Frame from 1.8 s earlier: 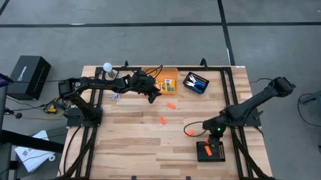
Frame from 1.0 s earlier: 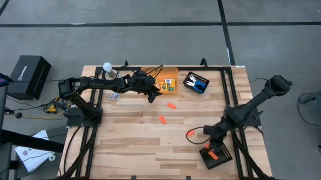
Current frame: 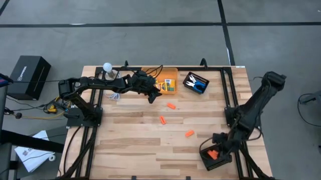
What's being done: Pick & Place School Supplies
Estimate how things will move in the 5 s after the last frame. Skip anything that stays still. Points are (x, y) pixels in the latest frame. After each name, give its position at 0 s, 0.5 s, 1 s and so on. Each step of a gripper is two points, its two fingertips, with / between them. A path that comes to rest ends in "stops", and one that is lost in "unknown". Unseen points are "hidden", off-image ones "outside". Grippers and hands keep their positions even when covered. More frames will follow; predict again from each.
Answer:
robot's left gripper: (160, 91)/(162, 94) (160, 92)/(162, 95) (162, 89)/(163, 93) (167, 107)/(167, 109) (161, 113)/(161, 113) (162, 120)/(162, 120) (163, 116)/(163, 116) (163, 118)/(163, 118) (162, 120)/(162, 120) (158, 125)/(158, 125) (163, 120)/(163, 120)
robot's right gripper: (219, 156)/(219, 156) (219, 159)/(220, 155) (218, 159)/(219, 154) (201, 127)/(201, 126) (199, 103)/(199, 103) (199, 101)/(199, 101) stops

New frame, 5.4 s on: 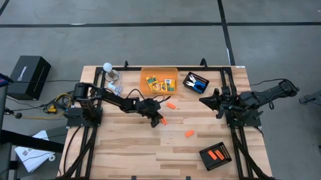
robot's left gripper: (163, 118)/(163, 118) (162, 120)/(162, 120) (162, 120)/(162, 120) (162, 120)/(162, 120) (157, 123)/(157, 123) (165, 118)/(165, 118) (164, 121)/(164, 121) (163, 122)/(163, 122) (164, 122)/(164, 122) (162, 122)/(162, 122) (160, 122)/(160, 122)

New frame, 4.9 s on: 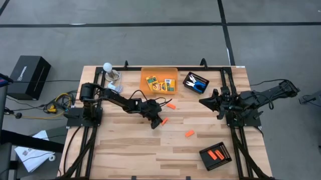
orange eraser: (164, 122) (165, 121) (165, 121) (165, 121) (165, 121) hidden hidden hidden hidden hidden (180, 102)
robot's left gripper: (160, 122)/(160, 122) (159, 117)/(159, 117) (160, 112)/(161, 114) (157, 111)/(159, 114) (158, 118)/(161, 121) (159, 118)/(162, 121) (162, 120)/(166, 123) (161, 121)/(164, 124) (163, 122)/(165, 125) (165, 124)/(165, 124) (182, 94)/(182, 95)
robot's right gripper: (199, 101)/(199, 101) (199, 102)/(199, 102) (199, 102)/(199, 102) (203, 95)/(203, 95) (205, 94)/(205, 92) (207, 96)/(207, 92) (210, 95)/(209, 91) stops

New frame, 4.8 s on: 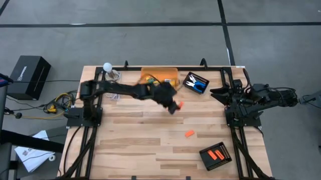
orange eraser: (180, 105) (182, 97) (184, 89) (184, 86) (183, 82) (183, 82) (183, 82) (184, 83) (184, 84) stops
robot's left gripper: (179, 109)/(179, 110) (183, 91)/(183, 91) (185, 91)/(185, 91) (185, 90)/(185, 91) (183, 85)/(183, 85) (184, 86)/(184, 87) (184, 86)/(184, 87) (184, 88)/(184, 88) stops
robot's right gripper: (211, 94)/(210, 91) (205, 91)/(204, 87) (192, 88)/(191, 85) (183, 86)/(181, 82) (183, 85)/(182, 82) (183, 82)/(183, 80) (184, 83)/(183, 81) (184, 83)/(183, 81) (183, 82)/(183, 81) (182, 85)/(181, 83) (181, 85)/(181, 85)

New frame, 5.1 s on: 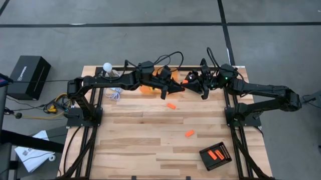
orange eraser: (184, 85) (190, 76) (206, 102) (217, 127) (218, 147) (214, 156) (212, 158) (210, 160) stops
robot's left gripper: (185, 89)/(185, 89) (180, 81)/(179, 83) (166, 73)/(166, 75) (168, 76)/(168, 78) (169, 78)/(169, 80) (169, 78)/(170, 80) (170, 79)/(170, 82) (170, 79)/(170, 81) (170, 79)/(170, 81) (165, 89)/(165, 91) (163, 93)/(164, 94)
robot's right gripper: (181, 85)/(181, 85) (188, 76)/(187, 75) (204, 97)/(203, 97) (215, 128)/(215, 128) (217, 149)/(217, 149) (213, 156)/(213, 155) (211, 160)/(211, 158) (210, 160)/(210, 156) (201, 140)/(201, 140) (193, 129)/(193, 129) (190, 134)/(190, 134)

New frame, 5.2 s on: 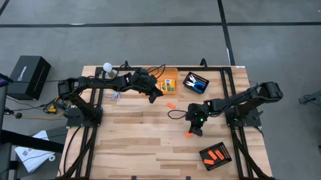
robot's right gripper: (189, 132)/(189, 132) (188, 131)/(188, 131) (189, 134)/(189, 134) (187, 135)/(187, 135) (186, 131)/(186, 131) (187, 133)/(187, 133) (188, 134)/(188, 134) (186, 130)/(186, 130) (186, 128)/(186, 128) (180, 120)/(180, 120) (188, 120)/(187, 115)

